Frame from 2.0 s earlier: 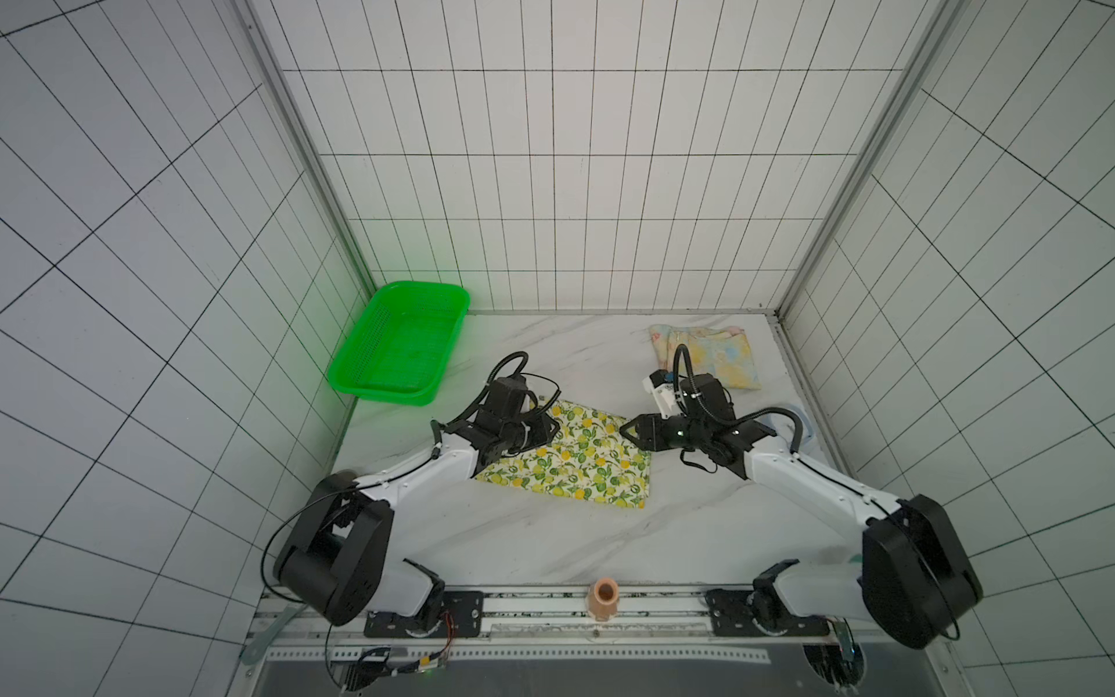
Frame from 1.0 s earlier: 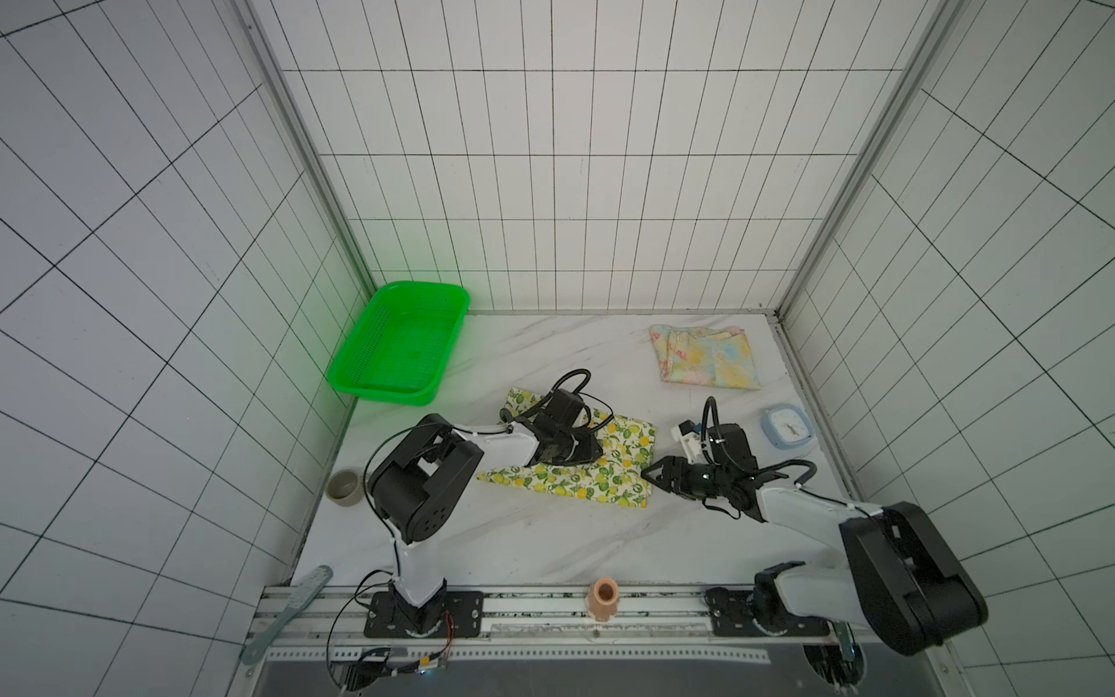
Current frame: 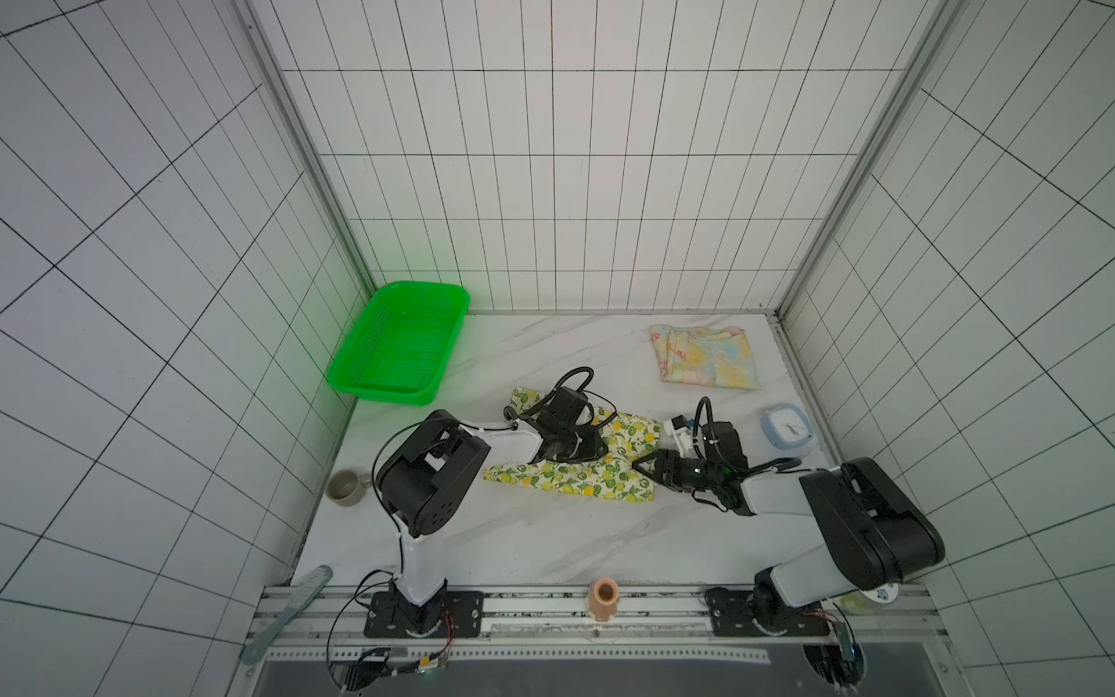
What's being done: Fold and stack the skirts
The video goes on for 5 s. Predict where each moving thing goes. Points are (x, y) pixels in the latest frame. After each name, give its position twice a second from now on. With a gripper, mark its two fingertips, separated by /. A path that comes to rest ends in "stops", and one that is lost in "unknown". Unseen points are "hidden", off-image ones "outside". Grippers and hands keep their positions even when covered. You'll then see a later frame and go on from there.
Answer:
lemon-print skirt: (575, 450) (575, 448) (581, 444) (601, 432) (612, 434) (605, 449) (605, 457) (603, 463) stops
robot's left gripper: (599, 453)/(608, 451) (600, 453)/(608, 451) (594, 447)/(602, 446) (553, 448)/(561, 445) (568, 475)/(576, 473) (582, 489)/(589, 487) (592, 495)/(599, 493) (602, 499)/(608, 497) (590, 491)/(598, 489) (565, 491)/(573, 491) (569, 488)/(577, 488)
robot's right gripper: (633, 464)/(645, 471) (629, 459)/(639, 465) (638, 464)/(640, 465) (661, 425)/(663, 425) (674, 420)/(676, 420) (637, 431)/(640, 431) (618, 445)/(620, 444) (607, 449)/(609, 448) (605, 461)/(607, 461) stops

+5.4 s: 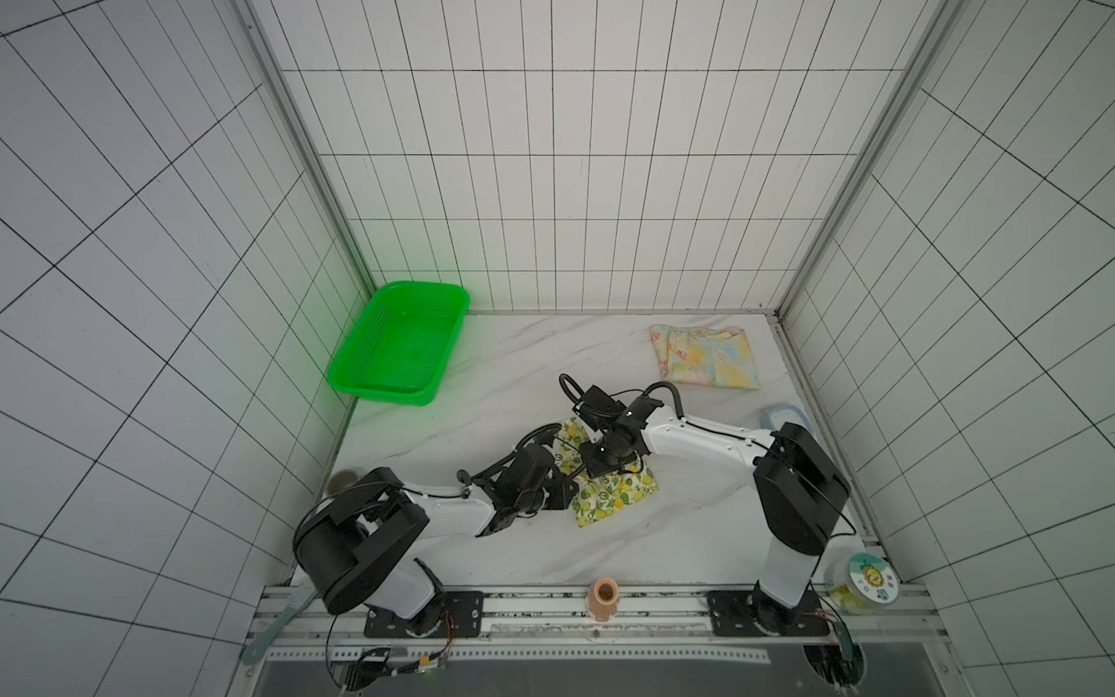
robot's left gripper: (569, 488)/(577, 488) (561, 492)/(569, 492) (558, 499)/(567, 499) (551, 487)/(559, 486) (544, 476)/(553, 475) (540, 477)/(549, 475) (536, 475)/(544, 473) (536, 474)/(544, 472) (541, 457)/(550, 456) (578, 432)/(586, 431) (569, 439)/(575, 437)
robot's right gripper: (593, 468)/(595, 468) (586, 472)/(588, 471) (578, 476)/(592, 471) (570, 464)/(591, 458) (608, 447)/(631, 445) (617, 449)/(628, 449) (601, 427)/(604, 427) (572, 425)/(586, 425) (557, 409)/(572, 409) (602, 442)/(603, 442) (614, 489)/(615, 489)

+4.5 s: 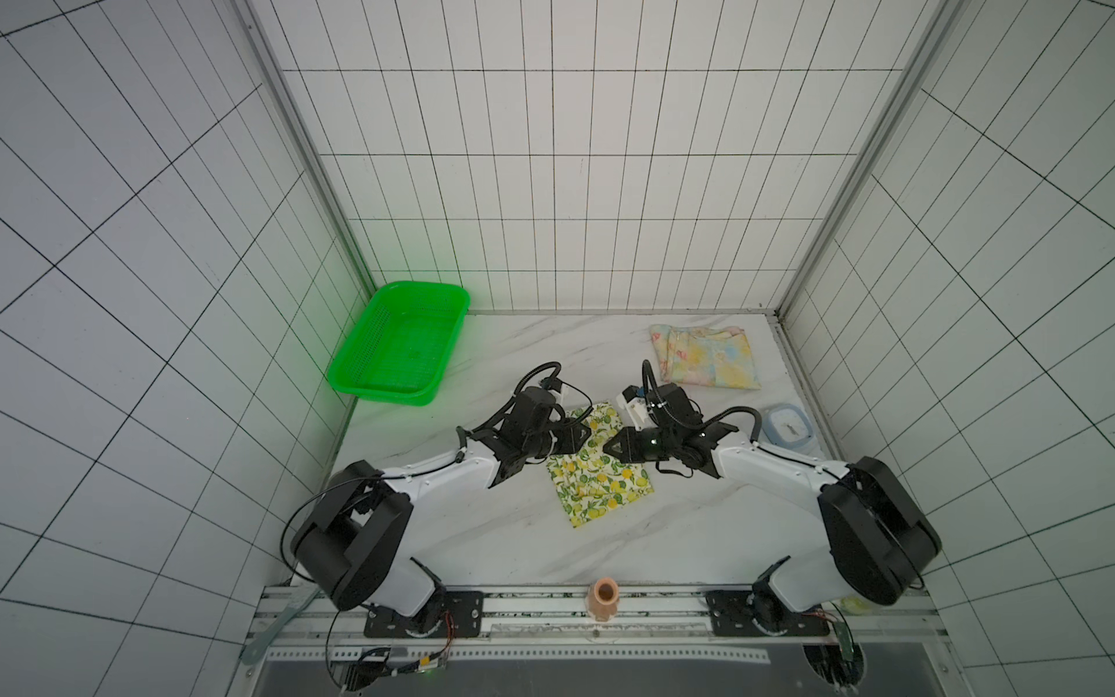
lemon-print skirt: (598, 465) (591, 463) (585, 462) (586, 462) (588, 462) (590, 462) (591, 462) (587, 464) (579, 469) stops
robot's left gripper: (581, 432)/(589, 431) (568, 438)/(575, 436) (584, 419)/(591, 417) (572, 414)/(578, 412) (550, 470)/(560, 466) (550, 483)/(563, 478) (556, 486)/(559, 484) (556, 475)/(556, 475) (546, 496)/(546, 496) stops
robot's right gripper: (604, 448)/(605, 448) (613, 491)/(615, 491) (588, 498)/(590, 498) (615, 441)/(617, 441) (621, 435)/(622, 435) (614, 418)/(629, 416) (611, 399)/(627, 397) (611, 400)/(624, 398) (605, 402)/(617, 400) (601, 409)/(614, 407) (608, 429)/(611, 429)

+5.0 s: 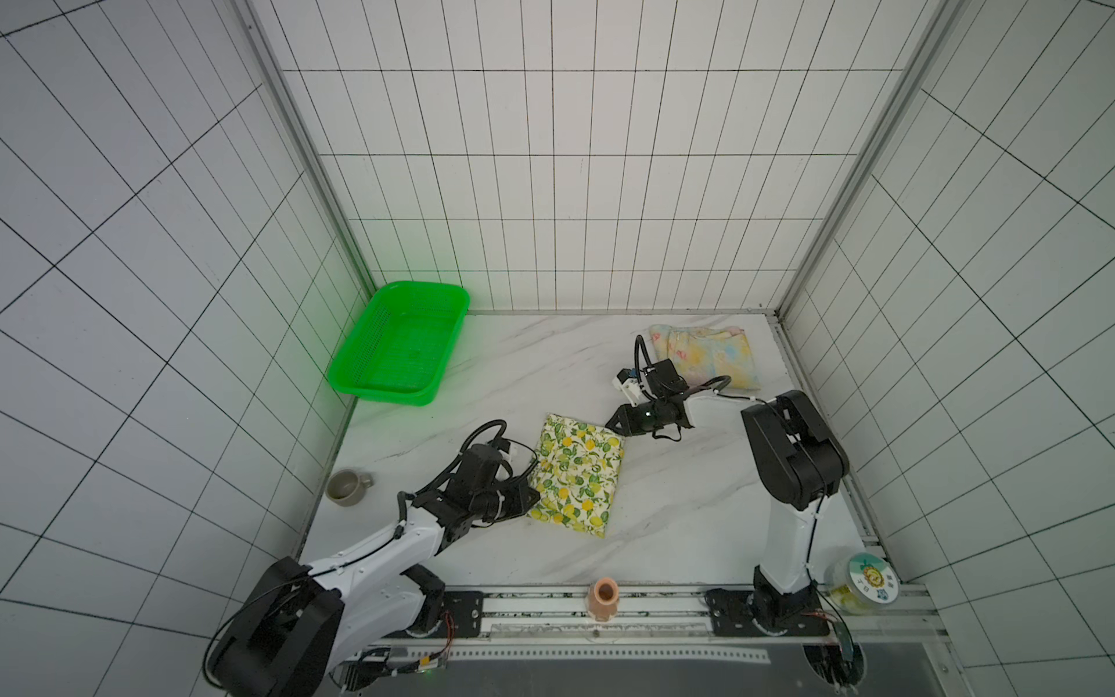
robot's left gripper: (538, 496)/(539, 496) (532, 479)/(533, 478) (539, 443)/(540, 442) (527, 451)/(529, 451) (526, 434)/(531, 433) (548, 464)/(549, 464) (568, 467)/(569, 467) (577, 469)/(578, 469) stops
robot's right gripper: (607, 427)/(612, 427) (623, 451)/(624, 451) (616, 470)/(628, 471) (621, 463)/(633, 465) (615, 459)/(629, 459) (603, 466)/(612, 465) (606, 456)/(623, 455) (607, 462)/(624, 462) (605, 468)/(623, 469) stops

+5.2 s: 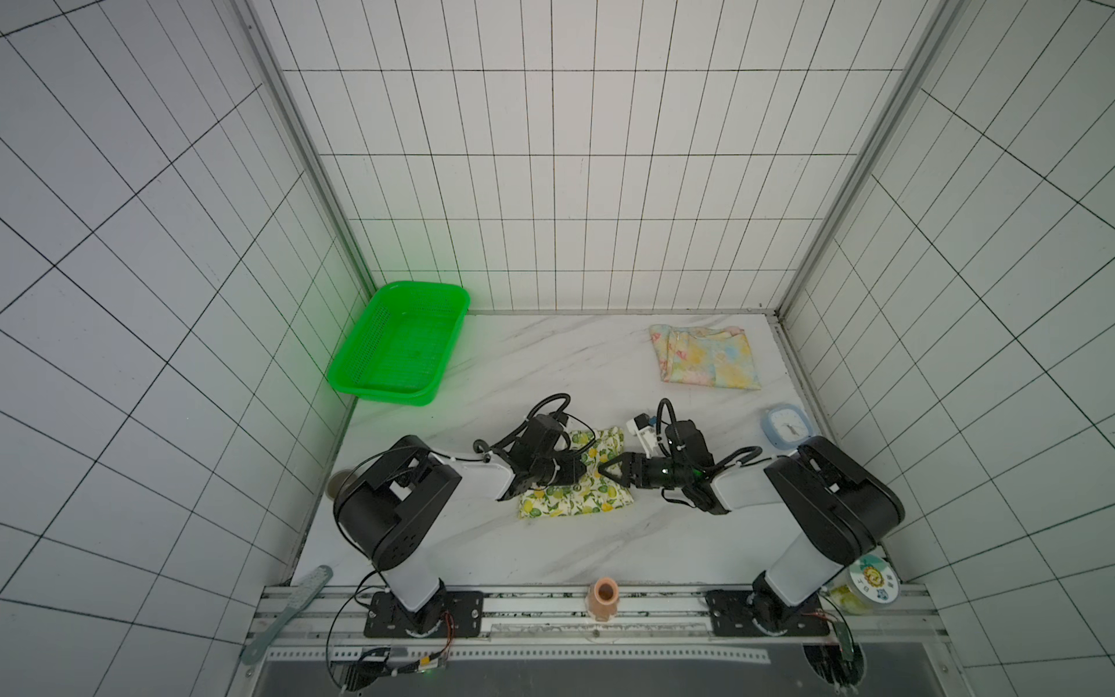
lemon-print skirt: (577, 474) (577, 474) (581, 466) (590, 445) (610, 398) (631, 359) (660, 349) (679, 341) (697, 330) (704, 325) (672, 318)
robot's left gripper: (585, 470)/(586, 470) (586, 469)/(586, 469) (570, 437)/(570, 437) (558, 428)/(558, 428) (550, 420)/(551, 420) (548, 415)/(549, 415) (551, 410)/(552, 410) (557, 396)/(557, 396) (562, 395)/(562, 395) stops
robot's right gripper: (599, 469)/(614, 472) (605, 471)/(608, 472) (611, 460)/(613, 460) (614, 435)/(616, 435) (631, 386)/(632, 385) (645, 339)/(647, 339) (676, 327)/(677, 327) (700, 324)/(700, 325) (720, 302)/(719, 303) (725, 303)/(724, 304) (682, 293)/(682, 294)

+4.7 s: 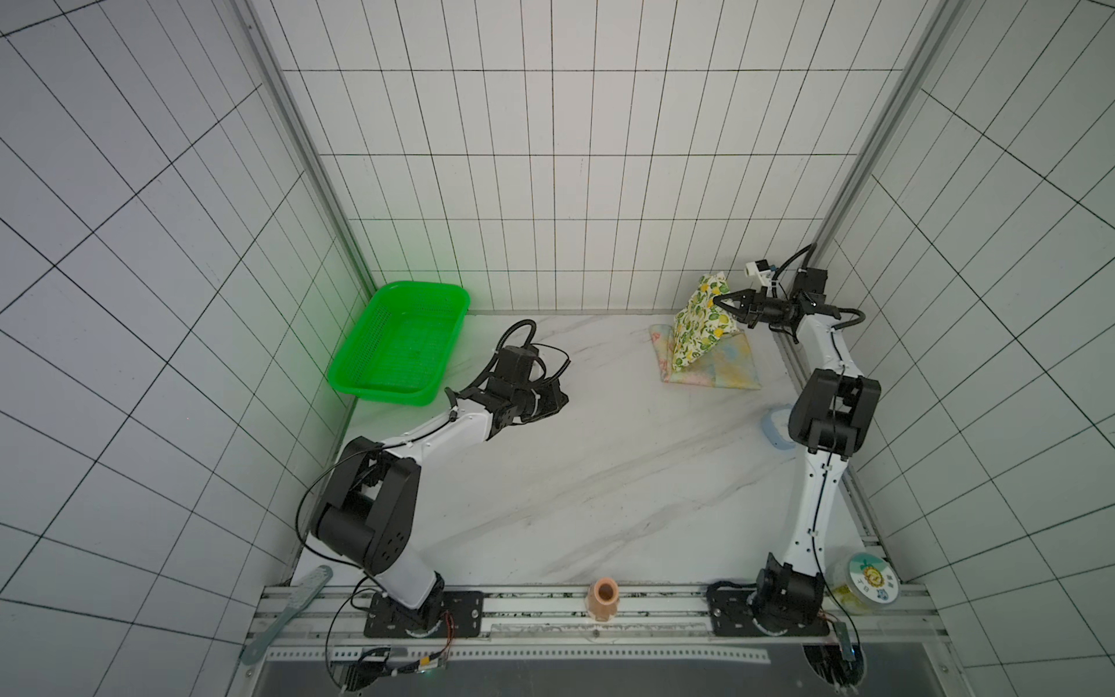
lemon-print skirt: (702, 324) (652, 314) (680, 331) (702, 346) stops
robot's right gripper: (714, 299)/(714, 299) (678, 291)/(678, 292) (730, 324)/(729, 325) (731, 340)/(731, 342) (735, 353)/(736, 358) (737, 350)/(738, 352) (740, 336)/(745, 344) (761, 326)/(772, 335) (679, 346)/(691, 352) (665, 328)/(683, 332) (661, 331)/(681, 335)

